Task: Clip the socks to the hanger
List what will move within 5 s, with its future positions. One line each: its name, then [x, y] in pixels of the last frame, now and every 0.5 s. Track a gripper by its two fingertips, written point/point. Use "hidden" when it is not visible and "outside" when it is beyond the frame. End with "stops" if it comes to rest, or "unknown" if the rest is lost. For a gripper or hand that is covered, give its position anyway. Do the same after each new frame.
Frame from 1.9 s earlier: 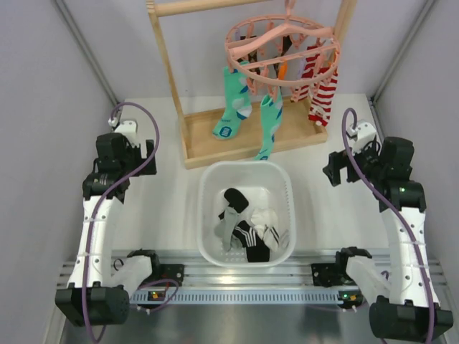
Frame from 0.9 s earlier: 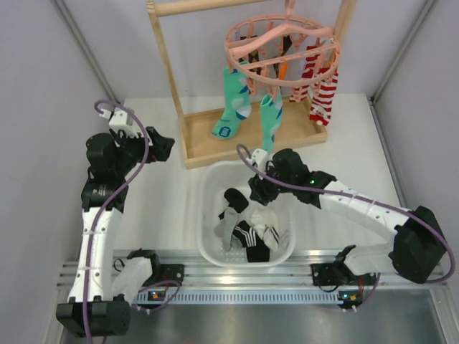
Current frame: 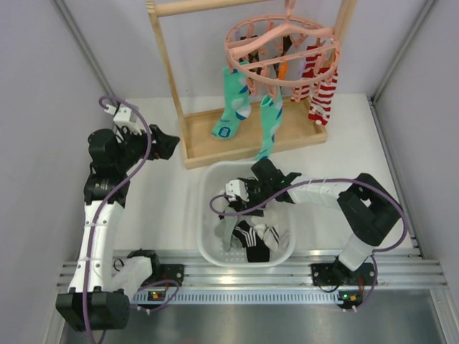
black sock with white stripes: [234, 202] [235, 202] [237, 193] [239, 169] [234, 168] [233, 168] [235, 170] [238, 169] [241, 170] [245, 183] [245, 181]
robot's left gripper: [156, 135]/[178, 137] [156, 135]/[178, 138] [160, 136]/[180, 139] [173, 134]/[188, 139] [196, 149]/[205, 163] [206, 160]/[213, 184] [224, 165]/[227, 182] [228, 168]/[228, 168] [237, 166]/[237, 166] [240, 176]/[240, 176] [239, 175]/[240, 183]
robot's right gripper: [244, 214]/[242, 195] [237, 215]/[235, 202] [236, 190]/[236, 190] [248, 167]/[248, 167] [238, 169]/[238, 169] [236, 170]/[236, 170] [236, 172]/[236, 172] [241, 170]/[239, 168] [253, 160]/[253, 134] [245, 172]/[244, 169] [249, 164]/[249, 164]

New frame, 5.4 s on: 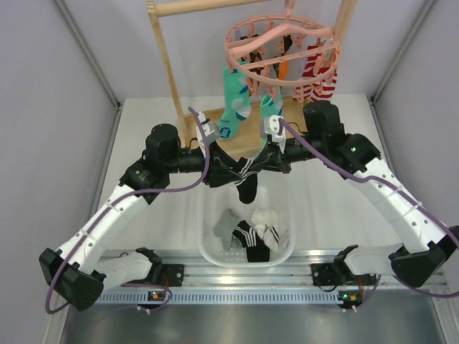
black sock with white stripes: [246, 180] [246, 172] [246, 168] [246, 168] [246, 168] [246, 168] [245, 168] stops
robot's left gripper: [239, 165]/[242, 176] [243, 168]/[243, 168] [244, 167]/[244, 167] [244, 167]/[244, 167] [244, 167]/[244, 167] [244, 167]/[244, 167] [243, 168]/[243, 168] stops
robot's right gripper: [250, 167]/[250, 166] [254, 161]/[258, 142] [298, 118]/[313, 108] [294, 108]/[310, 97] [311, 114]/[327, 108] [316, 104]/[334, 102] [295, 108]/[313, 103] [289, 101]/[311, 98] [289, 90]/[313, 89] [297, 90]/[297, 90] [306, 84]/[307, 84]

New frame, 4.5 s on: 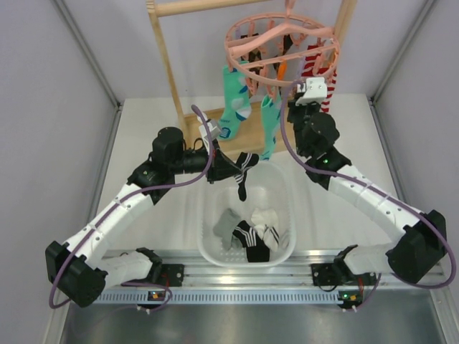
robot's right gripper: [296, 90]/[297, 90] [306, 84]/[306, 84] [295, 91]/[302, 89] [294, 100]/[311, 92] [292, 93]/[313, 83] [293, 91]/[310, 82] [295, 89]/[309, 84] [300, 79]/[315, 76] [302, 81]/[310, 79] [300, 83]/[305, 82] [300, 80]/[302, 80]

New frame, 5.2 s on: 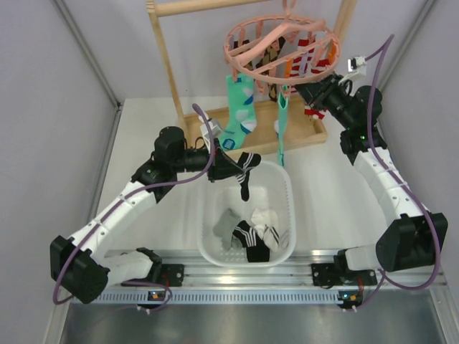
black sock with white stripes: [247, 171] [247, 171] [242, 192] [238, 219] stops
robot's left gripper: [244, 170]/[244, 170] [249, 166]/[249, 166] [237, 189]/[237, 189] [237, 176]/[241, 185] [271, 122]/[275, 126] [292, 109]/[297, 114] [291, 104]/[296, 108] [289, 101]/[291, 103] [291, 100]/[293, 101] [285, 101]/[286, 101] [283, 99]/[283, 99]
robot's right gripper: [297, 84]/[299, 85] [292, 87]/[297, 89] [292, 88]/[301, 90] [298, 88]/[302, 88] [295, 88]/[297, 88] [290, 89]/[292, 89] [286, 91]/[287, 91] [281, 91]/[282, 91] [281, 90]/[284, 90] [279, 94]/[289, 92] [283, 99]/[289, 91]

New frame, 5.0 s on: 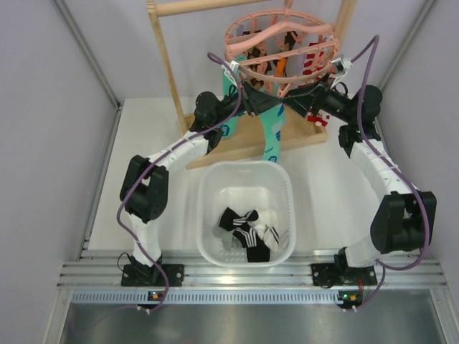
robot's left gripper: [283, 99]/[283, 99] [282, 99]/[283, 99] [281, 99]/[282, 99] [276, 106]/[279, 107] [272, 109]/[279, 118] [273, 103]/[282, 114] [272, 97]/[282, 108] [275, 90]/[281, 96] [276, 91]/[279, 94] [275, 91]/[278, 94] [271, 93]/[274, 96]
robot's right gripper: [283, 99]/[288, 92] [284, 91]/[288, 87] [283, 86]/[284, 85] [282, 86]/[282, 86] [283, 87]/[284, 87] [285, 88]/[285, 87] [276, 89]/[277, 89] [274, 90]/[275, 90] [272, 89]/[276, 89] [280, 87]/[289, 88] [273, 89]/[282, 92]

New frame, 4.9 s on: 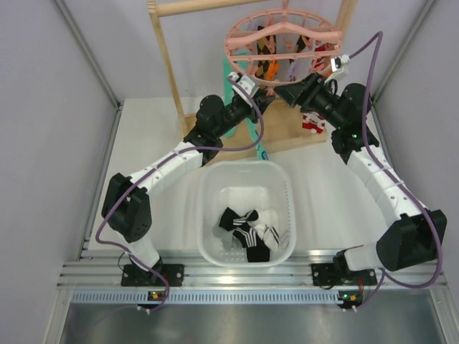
pink round clip hanger: [283, 49] [285, 52] [284, 53] [283, 52] [282, 52] [282, 52] [278, 52] [276, 50] [275, 48] stops
robot's left gripper: [271, 93]/[274, 96] [268, 91]/[272, 94] [267, 93]/[270, 96] [265, 90]/[269, 93] [265, 90]/[268, 93] [266, 90]/[269, 93] [264, 90]/[267, 93] [264, 91]/[267, 94] [262, 89]/[267, 93] [255, 98]/[267, 111] [254, 90]/[265, 102]
robot's right gripper: [275, 87]/[285, 90] [272, 89]/[280, 92] [265, 90]/[273, 92] [262, 87]/[267, 87] [261, 87]/[267, 87] [260, 86]/[264, 86] [259, 86]/[262, 86] [256, 84]/[260, 84] [257, 82]/[260, 82] [257, 78]/[260, 78] [256, 77]/[259, 78]

